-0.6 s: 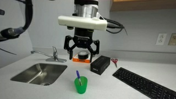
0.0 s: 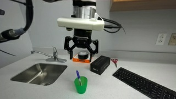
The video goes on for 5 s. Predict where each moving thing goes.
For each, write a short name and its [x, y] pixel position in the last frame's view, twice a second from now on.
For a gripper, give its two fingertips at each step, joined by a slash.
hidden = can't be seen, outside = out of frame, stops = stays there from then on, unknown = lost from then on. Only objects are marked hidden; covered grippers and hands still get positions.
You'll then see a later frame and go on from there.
blue-capped marker: [80, 80] [80, 80] [80, 80] [80, 80] [80, 80] [80, 80] [80, 77] [71, 69] [62, 71] [64, 79] [64, 82]
black two-finger gripper: [71, 59]/[90, 62] [71, 65]/[88, 66] [70, 70]/[87, 70] [70, 74]/[85, 73] [72, 75]/[83, 75] [76, 76]/[81, 76] [78, 72]/[81, 72] [70, 62]/[73, 62] [61, 64]/[64, 64] [64, 73]/[66, 73] [65, 75]/[71, 75]

